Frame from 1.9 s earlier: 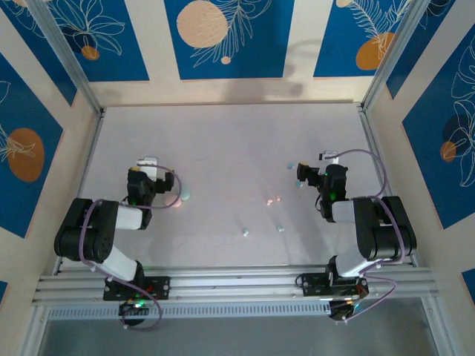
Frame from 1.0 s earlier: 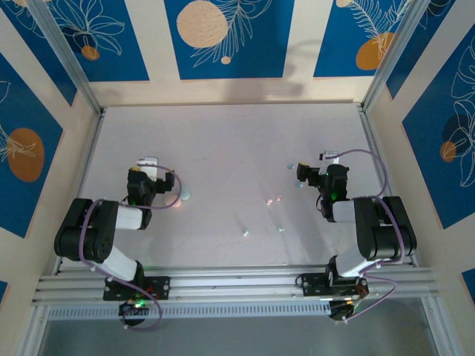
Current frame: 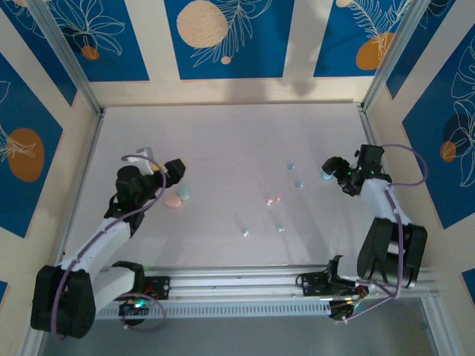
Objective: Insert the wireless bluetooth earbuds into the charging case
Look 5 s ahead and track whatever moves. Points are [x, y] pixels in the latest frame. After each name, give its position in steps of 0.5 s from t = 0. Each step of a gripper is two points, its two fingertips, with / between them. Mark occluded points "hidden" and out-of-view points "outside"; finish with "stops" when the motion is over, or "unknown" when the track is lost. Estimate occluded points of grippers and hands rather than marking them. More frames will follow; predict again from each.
blue charging case: [327, 174] [327, 174] [327, 175] [325, 173] [287, 166] [258, 167] [248, 177] [244, 180] [244, 178] [243, 172] [242, 168]
robot's left gripper: [163, 165]/[182, 160] [185, 172]/[204, 170] [178, 166]/[199, 165] [175, 168]/[197, 166] [185, 163]/[204, 161] [218, 168]/[227, 166] [233, 173]/[242, 175] [235, 177]/[243, 178] [239, 176]/[242, 176] [238, 169]/[239, 167] [237, 166]/[238, 164]
robot's right gripper: [326, 167]/[342, 181] [325, 163]/[338, 172] [323, 171]/[334, 177] [322, 172]/[331, 176] [287, 155]/[297, 153] [243, 190]/[247, 180] [240, 187]/[244, 177] [239, 187]/[243, 176] [240, 188]/[245, 175] [250, 184]/[258, 167] [243, 176]/[248, 162]

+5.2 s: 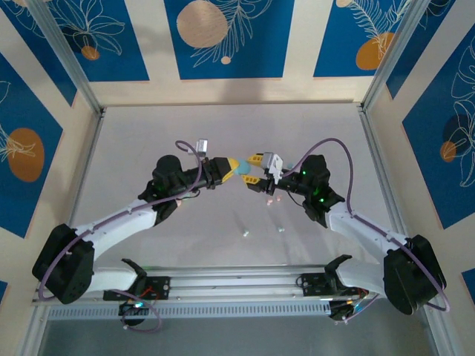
blue charging case: [242, 167] [242, 167] [242, 167] [241, 169] [239, 172] [237, 175] [236, 176] [237, 175] [236, 174] [235, 172] [234, 170]
robot's left gripper: [237, 166]/[238, 164] [237, 166]/[238, 164] [234, 168]/[238, 165] [228, 174]/[233, 190] [234, 172]/[237, 189] [236, 173]/[239, 187] [237, 174]/[239, 185] [237, 175]/[239, 184] stops
robot's right gripper: [241, 175]/[246, 161] [241, 176]/[246, 162] [244, 174]/[246, 164] [246, 178]/[245, 170] [243, 183]/[242, 174] [242, 182]/[241, 173] [241, 182]/[240, 172] [241, 182]/[240, 172] [242, 180]/[241, 168] [240, 168]/[242, 157] [247, 168]/[251, 154]

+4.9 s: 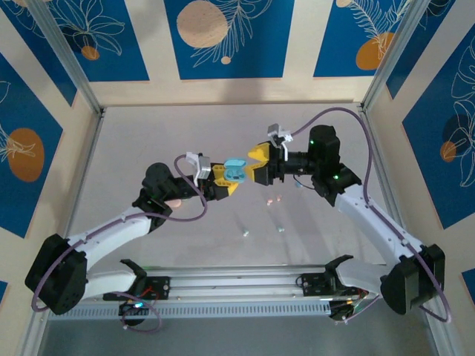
blue earbud: [299, 184] [299, 184] [299, 184] [299, 184] [299, 184] [299, 184] [299, 185] [299, 185] [299, 185] [294, 184] [271, 175]
robot's right gripper: [245, 169]/[248, 154] [291, 142]/[299, 143] [294, 165]/[302, 169] [291, 173]/[302, 177] [291, 178]/[301, 181] [290, 182]/[300, 184] [293, 182]/[300, 182] [295, 183]/[300, 183] [294, 183]/[300, 183] [293, 180]/[297, 181] [263, 169]/[266, 170]

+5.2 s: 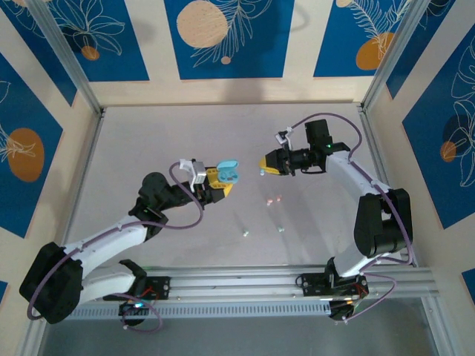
blue charging case: [228, 172] [230, 174] [232, 171] [232, 171] [232, 169] [232, 168] [232, 167] [232, 167] [229, 165] [229, 158] [234, 151]
blue earbud: [262, 171] [257, 168] [235, 173] [230, 171] hidden hidden hidden hidden hidden [234, 163] [239, 156]
robot's left gripper: [228, 175]/[231, 183] [230, 176]/[234, 184] [233, 173]/[236, 181] [233, 173]/[237, 181] [232, 171]/[236, 179] [232, 170]/[236, 178] [233, 169]/[236, 177] [233, 170]/[236, 177] [231, 167]/[235, 175] [228, 162]/[233, 170] [236, 155]/[240, 163]
robot's right gripper: [259, 165]/[261, 167] [254, 162]/[255, 163] [234, 170]/[236, 170] [228, 166]/[231, 166] [225, 167]/[228, 167] [223, 166]/[226, 165] [224, 165]/[227, 164] [223, 167]/[229, 165] [227, 166]/[236, 163] [300, 130]/[310, 133] [293, 153]/[302, 158]

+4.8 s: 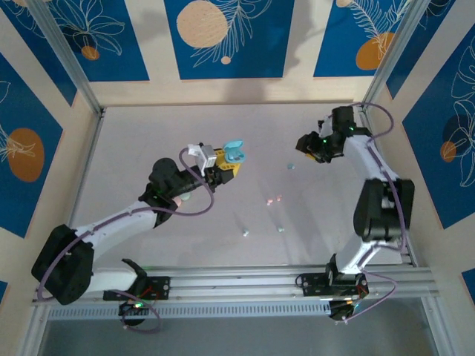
robot's right gripper: [297, 148]/[306, 154] [290, 153]/[299, 157] [285, 156]/[294, 160] [284, 158]/[293, 162] [284, 160]/[293, 164] [282, 166]/[291, 169] [285, 169]/[294, 172] [285, 166]/[293, 169] [283, 165]/[290, 168] stops

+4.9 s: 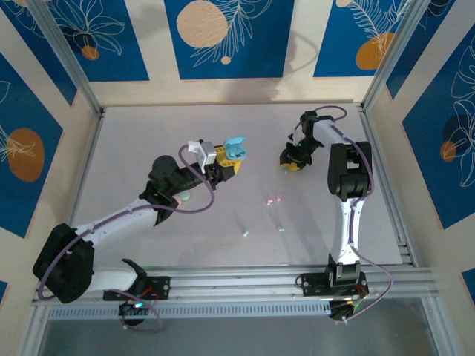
blue earbud: [285, 171] [284, 172] [281, 173] [279, 174] [277, 174] [274, 173] [273, 173] [273, 173] [273, 173] [274, 172] [266, 145]
robot's right gripper: [281, 166]/[288, 169] [280, 169]/[286, 171] [279, 170]/[285, 172] [277, 170]/[283, 173] [269, 176]/[276, 179] [275, 165]/[283, 167] [268, 167]/[277, 169] [267, 169]/[274, 170] [268, 170]/[274, 171] [269, 171]/[273, 171] [262, 140]/[265, 141]

